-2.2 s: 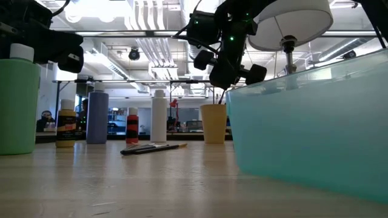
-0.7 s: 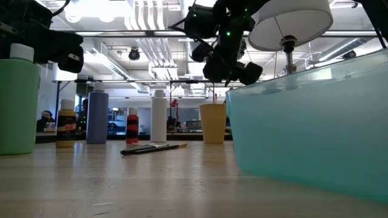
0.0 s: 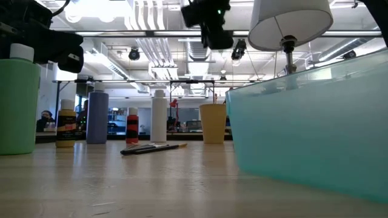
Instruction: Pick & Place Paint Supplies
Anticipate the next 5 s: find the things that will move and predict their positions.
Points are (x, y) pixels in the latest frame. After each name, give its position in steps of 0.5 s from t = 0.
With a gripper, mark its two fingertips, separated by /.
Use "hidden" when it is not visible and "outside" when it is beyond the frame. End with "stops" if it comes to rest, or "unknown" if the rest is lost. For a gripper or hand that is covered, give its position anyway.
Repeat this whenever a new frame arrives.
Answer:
robot's left gripper: (81, 47)/(80, 46) (81, 47)/(80, 46) (81, 47)/(80, 46) (81, 47)/(80, 46) (81, 47)/(80, 46) (81, 47)/(80, 46) (81, 47)/(80, 46) (81, 47)/(80, 46) (81, 47)/(80, 46) (81, 47)/(80, 46) (83, 35)/(82, 34)
robot's right gripper: (205, 46)/(204, 43) (204, 28)/(204, 28) (218, 7)/(218, 7) outside outside (302, 2)/(302, 2) (329, 8)/(329, 8) outside outside stops

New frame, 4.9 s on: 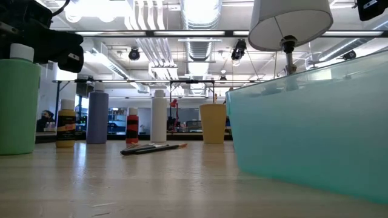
robot's left gripper: (81, 46)/(80, 45) (81, 3)/(80, 2) outside outside (172, 31)/(174, 27) (176, 53)/(181, 50) (188, 69)/(195, 68) (190, 88)/(197, 87) (188, 109)/(196, 109) (185, 124)/(194, 126) (181, 131)/(189, 134)

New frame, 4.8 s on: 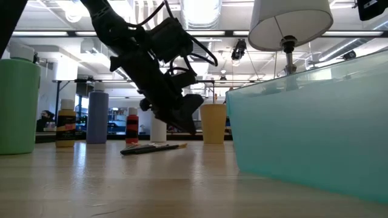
paintbrush with golden bristles: (160, 149) (160, 149) (161, 149) (161, 149) (160, 149) (161, 148) (166, 146) (168, 146) (165, 148) stops
robot's left gripper: (184, 129)/(192, 131) (181, 133)/(189, 135) (179, 137)/(187, 139) (181, 141)/(189, 144) (184, 143)/(186, 143) (187, 142)/(187, 142) (203, 136)/(203, 136) (201, 138)/(201, 138) (196, 142)/(198, 142) (195, 139)/(201, 139) (185, 129)/(192, 132)

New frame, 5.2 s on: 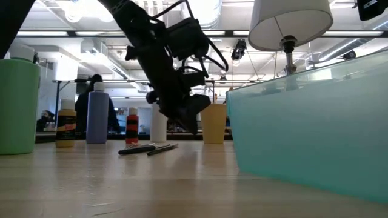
paintbrush with golden bristles: (163, 150) (163, 150) (163, 150) (162, 150) (154, 149) (146, 148) (146, 146) (171, 136) (175, 119) (181, 115) (199, 106)
thick black paintbrush: (142, 150) (142, 150) (142, 150) (142, 150) (136, 149) (129, 149) (123, 148) stops
long black paintbrush: (139, 148) (139, 148) (139, 148) (139, 148) (131, 148) (124, 148) (118, 148) stops
robot's left gripper: (185, 127)/(193, 131) (172, 126)/(184, 130) (168, 131)/(180, 136) (165, 139)/(178, 143) (170, 141)/(178, 143) (173, 142)/(176, 142) (179, 141)/(179, 141) (224, 120)/(224, 120) (226, 87)/(226, 87) (221, 78)/(221, 78) (232, 73)/(232, 73)

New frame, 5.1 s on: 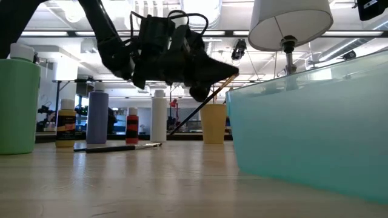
paintbrush with golden bristles: (203, 104) (219, 84) (224, 67) (225, 57) (220, 64) (219, 80) (218, 91) (216, 100) (215, 109) (213, 118) (213, 118)
robot's left gripper: (235, 69)/(235, 69) (242, 49)/(242, 49) (241, 34)/(241, 34) (227, 29)/(227, 29) (223, 36)/(223, 36) (222, 56)/(222, 56) (222, 69)/(222, 69) (221, 73)/(221, 73) (223, 80)/(223, 80) (223, 86)/(225, 84) (227, 44)/(228, 41)

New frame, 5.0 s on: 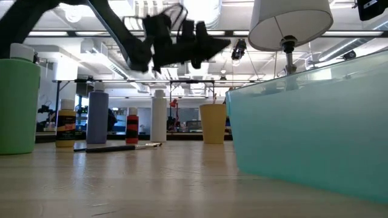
robot's left gripper: (227, 44)/(228, 41) outside (186, 17)/(190, 15) (169, 41)/(173, 39) (169, 77)/(172, 74) (169, 101)/(175, 99) (159, 122)/(166, 121) (157, 131)/(163, 131) (154, 132)/(161, 132) (149, 137)/(156, 138) (149, 142)/(156, 144)

